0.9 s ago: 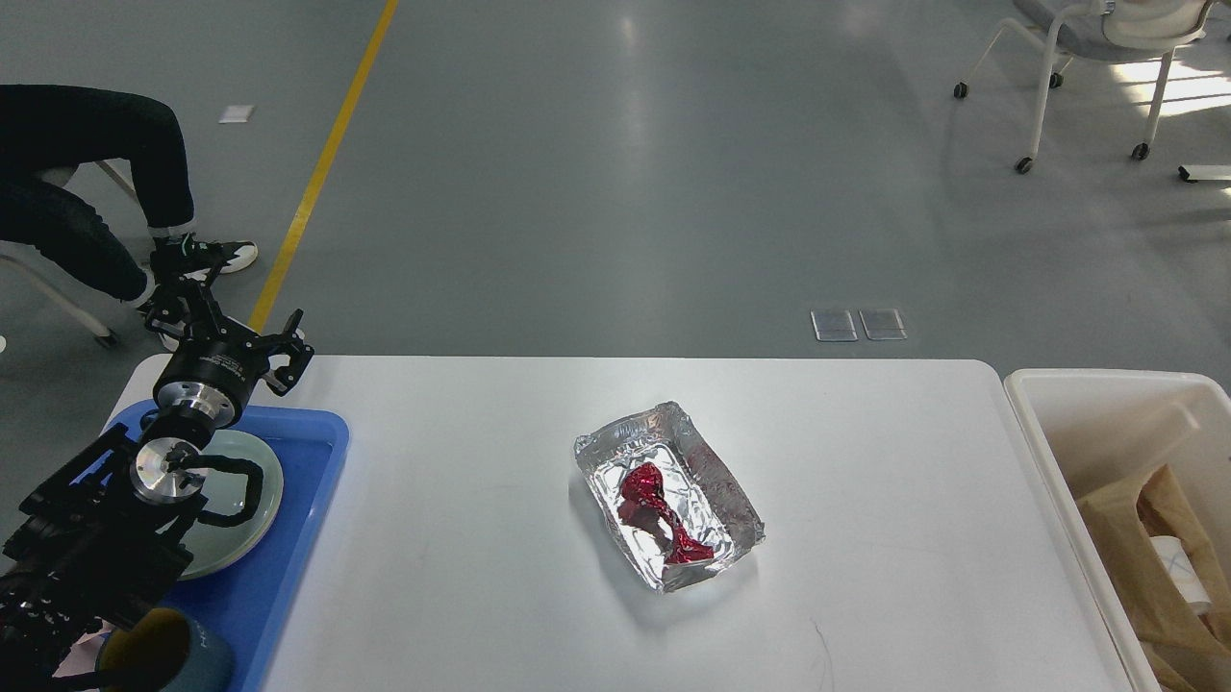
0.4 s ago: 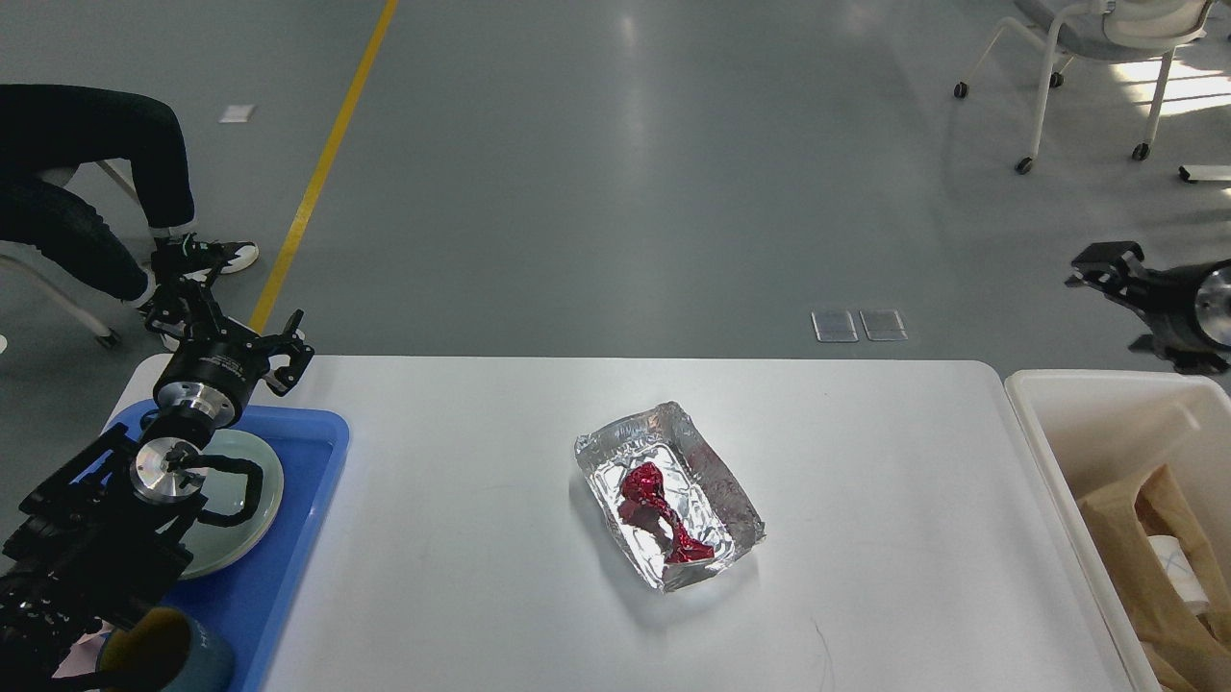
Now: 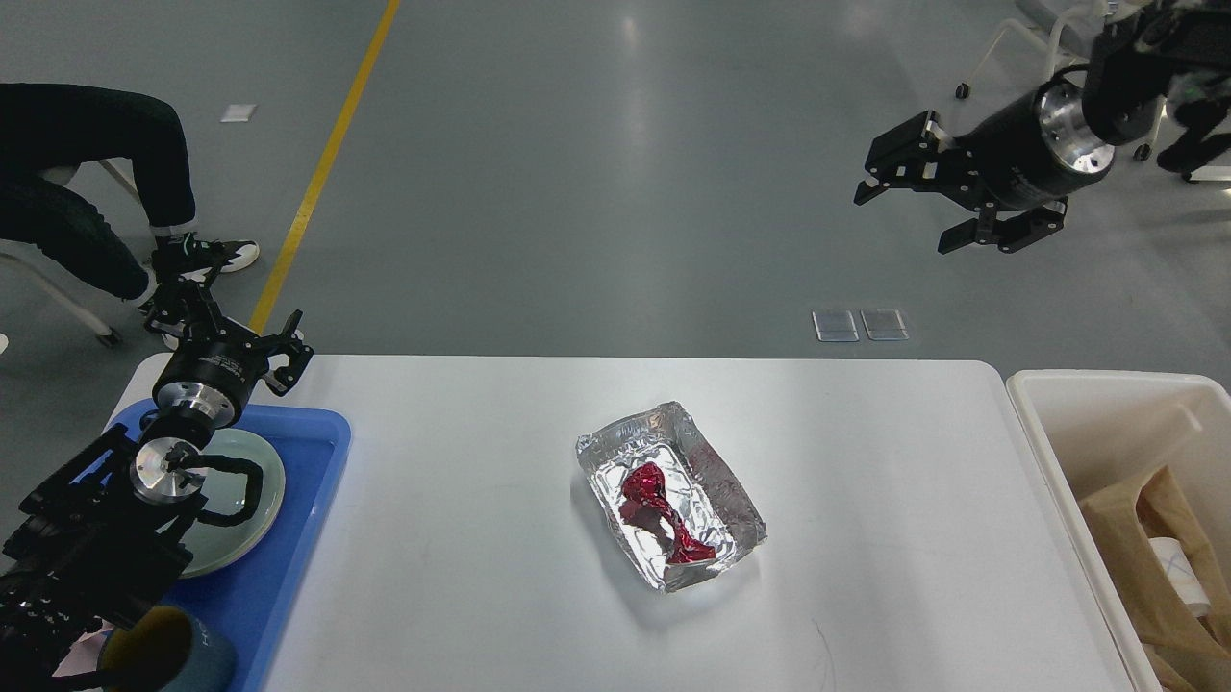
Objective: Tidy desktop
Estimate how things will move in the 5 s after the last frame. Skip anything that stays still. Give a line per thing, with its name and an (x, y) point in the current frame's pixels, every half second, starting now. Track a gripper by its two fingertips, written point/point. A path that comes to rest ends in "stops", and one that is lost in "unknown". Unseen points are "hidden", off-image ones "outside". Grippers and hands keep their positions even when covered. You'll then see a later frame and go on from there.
aluminum foil tray: (667, 496) (667, 496) (667, 496) (667, 496) (667, 496) (667, 496) (667, 496) (652, 511) (694, 433) (825, 225) (1054, 272)
crumpled red wrapper: (660, 513) (660, 513) (660, 513) (660, 513) (660, 513) (660, 513) (660, 513) (654, 542) (690, 466) (819, 269) (1024, 308)
robot's right gripper: (852, 191)/(930, 235) (771, 151)/(867, 193) (776, 392)/(859, 426) (769, 486)/(844, 525) (736, 508)/(803, 547) (724, 534)/(764, 559) (722, 545)/(746, 561) (739, 546)/(739, 546) (791, 465)/(791, 465) (925, 275)/(925, 275) (1200, 356)/(1200, 356)

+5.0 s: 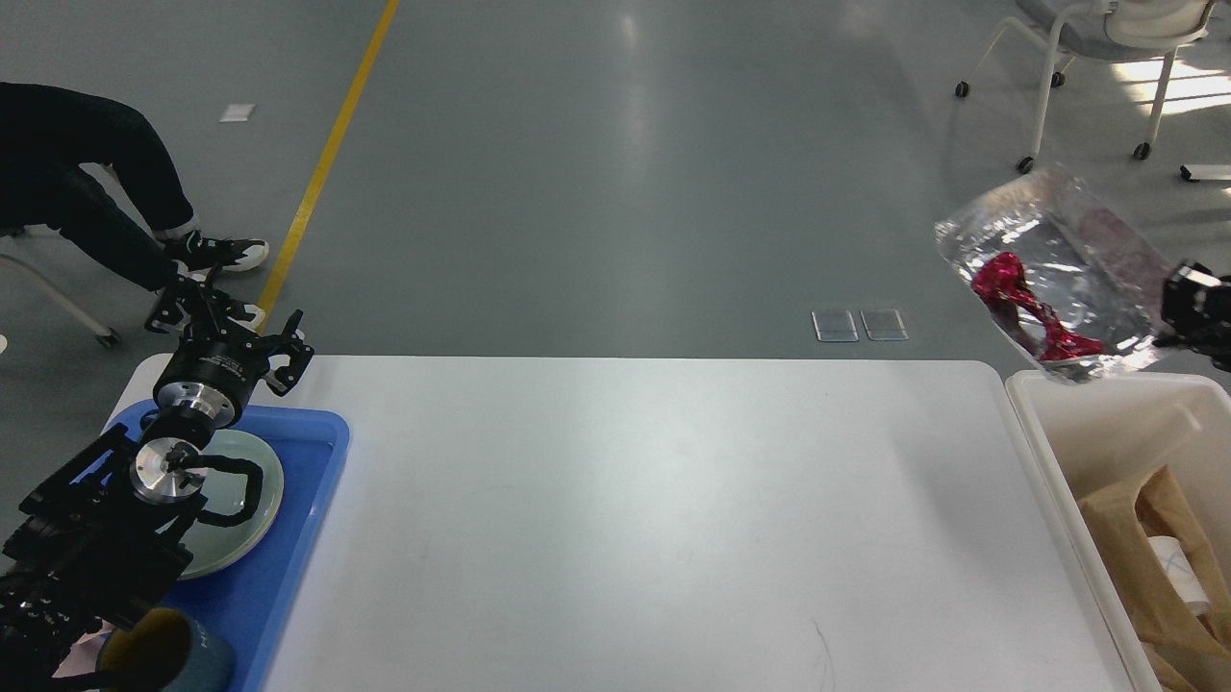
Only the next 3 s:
aluminum foil tray: (1060, 273) (1200, 463) (1182, 535) (1140, 568) (1133, 559) stops
crumpled red wrapper: (1029, 309) (1169, 495) (1125, 581) hidden hidden hidden hidden
robot's right gripper: (1208, 361)/(1208, 361) outside outside (1140, 426)/(1200, 491) (1114, 227)/(1133, 302) (1067, 125)/(1029, 206) unknown

